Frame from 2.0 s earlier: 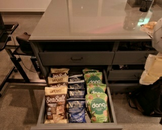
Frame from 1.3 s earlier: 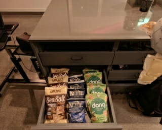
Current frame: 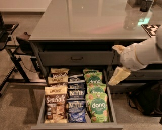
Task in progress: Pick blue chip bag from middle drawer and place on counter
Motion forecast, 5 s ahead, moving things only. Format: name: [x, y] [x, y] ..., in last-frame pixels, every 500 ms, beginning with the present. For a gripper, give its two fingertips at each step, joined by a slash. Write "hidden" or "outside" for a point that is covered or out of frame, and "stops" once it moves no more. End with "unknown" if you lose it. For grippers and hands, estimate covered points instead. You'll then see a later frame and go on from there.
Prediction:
robot gripper: [113, 47]/[109, 84] [106, 55]/[104, 87] [102, 60]/[100, 89] [98, 62]/[97, 90] [92, 69]/[91, 94] [87, 73]/[85, 97] [83, 78]/[79, 101] [82, 79]/[77, 101] [81, 80]/[77, 102] [80, 85]/[76, 108] [79, 88]/[74, 112]

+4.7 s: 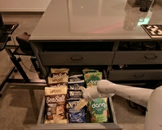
robot gripper: [80, 87]/[75, 110] [79, 88]/[73, 112] [77, 90]/[70, 115] [76, 91]/[69, 117] [78, 93]/[70, 117] [79, 94]/[71, 118] [78, 97]/[72, 114] [76, 101]/[73, 109] [76, 101]/[74, 107] [77, 101]/[75, 105] [77, 100]/[77, 104]

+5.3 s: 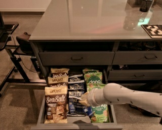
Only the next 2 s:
blue Kettle chip bag: [82, 106] [83, 105] [83, 102] [83, 99] [84, 97]
robot gripper: [80, 98]/[79, 102] [81, 96]/[79, 100] [79, 92]/[78, 97] [79, 90]/[78, 95] [81, 87]/[80, 93]

